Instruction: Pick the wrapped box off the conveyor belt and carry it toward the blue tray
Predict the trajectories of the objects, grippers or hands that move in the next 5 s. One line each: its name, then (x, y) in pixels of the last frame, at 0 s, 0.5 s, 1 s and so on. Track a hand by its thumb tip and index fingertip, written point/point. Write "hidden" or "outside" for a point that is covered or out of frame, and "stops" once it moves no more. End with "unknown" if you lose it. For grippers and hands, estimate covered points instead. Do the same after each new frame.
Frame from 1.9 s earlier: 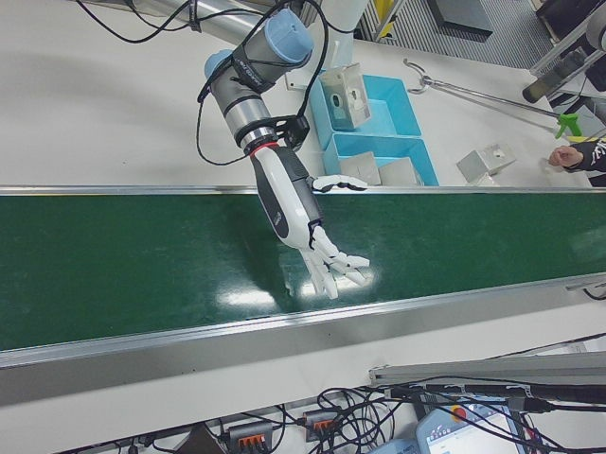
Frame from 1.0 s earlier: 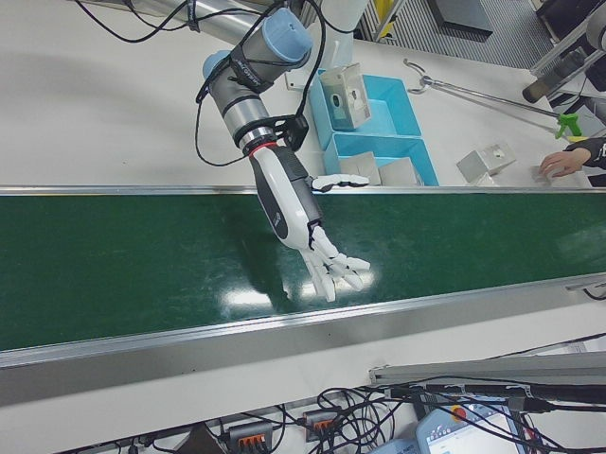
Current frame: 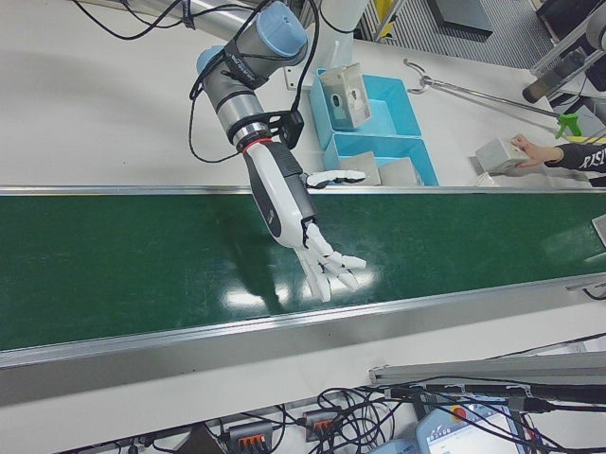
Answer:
plastic-wrapped white box: (601, 229) (597, 230) (593, 229) (589, 228) (585, 227) (581, 225) (577, 224) (571, 224) (566, 224) (557, 225) (547, 225)
plastic-wrapped white box: (502, 155) (549, 162) hidden hidden hidden hidden (592, 178) stops
white five-fingered robot hand: (365, 176)/(365, 264) (366, 175)/(367, 260) (374, 172)/(378, 252) (378, 172)/(385, 248) (377, 178)/(385, 251) (377, 183)/(385, 254) (374, 187)/(384, 258) (370, 187)/(379, 263) (366, 188)/(375, 268) stops
human hand: (517, 166)/(512, 141) (565, 150)/(564, 157) (564, 168)/(560, 175) (563, 180)/(558, 186) (565, 180)/(560, 186) (567, 180)/(561, 186) (569, 179)/(563, 184) (570, 175)/(565, 180) (572, 172)/(567, 176) (568, 174)/(563, 180) (564, 176)/(558, 181)

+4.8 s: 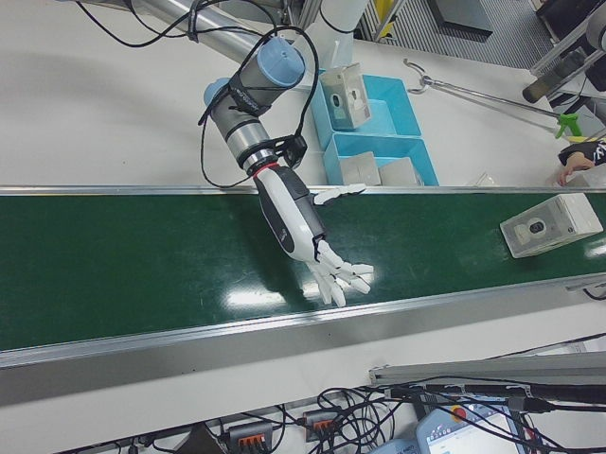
plastic-wrapped white box: (551, 225) (539, 225) (528, 226) (516, 227) (504, 227) (491, 228) (478, 228) (464, 229) (449, 229) (435, 230) (420, 230)
human hand: (564, 177)/(560, 184) (562, 175)/(556, 178) (560, 174)/(553, 172) (566, 171)/(556, 170) (569, 169)/(557, 170) (567, 169)/(555, 169) (564, 169)/(553, 168) (563, 168)/(552, 168) stops

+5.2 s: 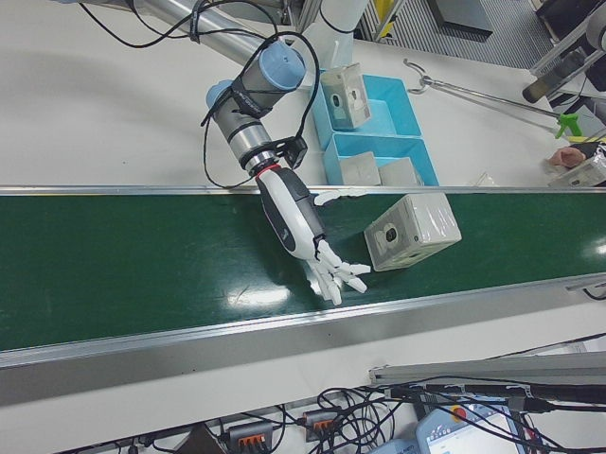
plastic-wrapped white box: (413, 231) (397, 230) (380, 230) (365, 230) (364, 223) (412, 189) (460, 156) (483, 124) (484, 99) (481, 86) (479, 76)
white five-fingered robot hand: (366, 192)/(370, 270) (365, 193)/(369, 271) (364, 193)/(368, 272) (361, 195)/(367, 272) (362, 191)/(374, 265) (396, 166)/(420, 227) (430, 140)/(467, 189) (447, 116)/(489, 154) (448, 96)/(490, 127) (447, 82)/(490, 113) (447, 69)/(490, 101)

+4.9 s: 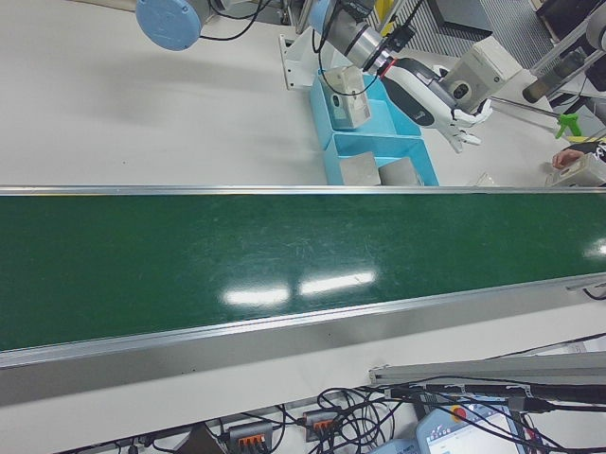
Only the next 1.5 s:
plastic-wrapped white box: (479, 75) (476, 87) (473, 99) (471, 111)
white five-fingered robot hand: (446, 70)/(490, 101) (452, 60)/(494, 102) (459, 49)/(498, 103) (465, 39)/(502, 104)

